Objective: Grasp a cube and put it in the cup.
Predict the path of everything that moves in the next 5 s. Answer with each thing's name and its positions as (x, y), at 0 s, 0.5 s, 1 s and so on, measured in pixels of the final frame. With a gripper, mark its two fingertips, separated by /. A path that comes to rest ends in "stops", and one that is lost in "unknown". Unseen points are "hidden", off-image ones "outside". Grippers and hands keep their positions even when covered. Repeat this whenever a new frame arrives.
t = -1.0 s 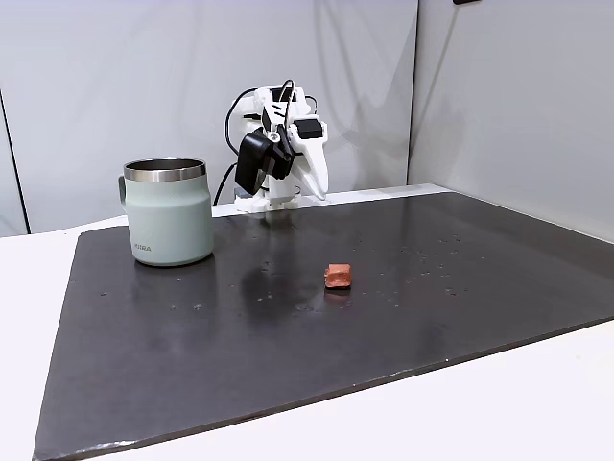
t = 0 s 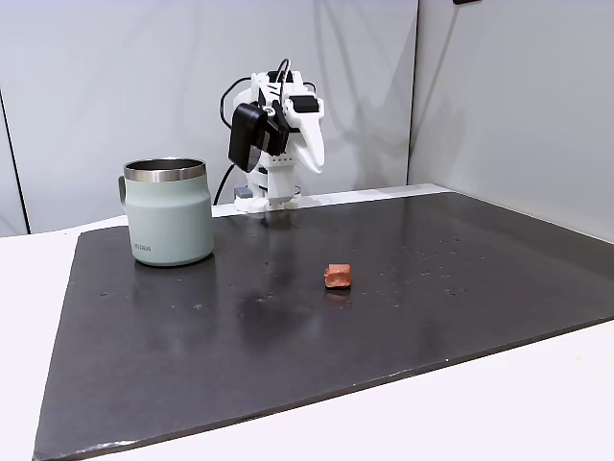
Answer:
small reddish-brown cube: (338, 276) (338, 276) (338, 276) (338, 276) (338, 276) (338, 276) (338, 276) (338, 276) (338, 276) (337, 273) (339, 229)
white robot gripper: (321, 166)/(319, 172) (326, 142)/(324, 148) (333, 155)/(331, 160) (336, 186)/(334, 186) (339, 202)/(338, 200) (335, 215)/(338, 211) (330, 241)/(337, 232) (332, 269)/(338, 256) (335, 287)/(339, 273) (337, 285)/(339, 275) (339, 239)/(341, 231)

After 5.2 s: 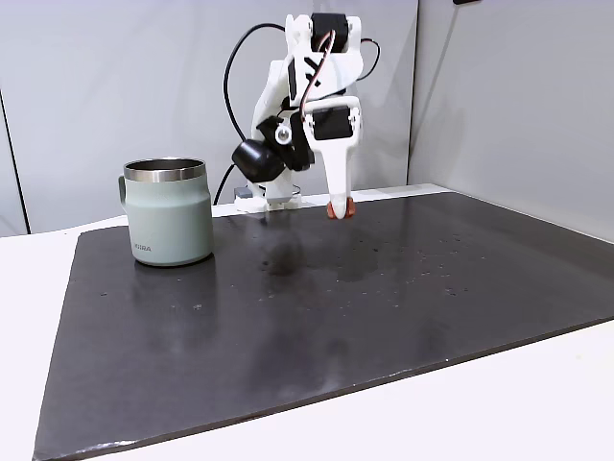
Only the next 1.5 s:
small reddish-brown cube: (341, 207) (326, 130) (228, 108) (163, 116)
white robot gripper: (341, 217)/(342, 209) (325, 135)/(328, 132) (220, 110)/(233, 109) (153, 121)/(172, 118)

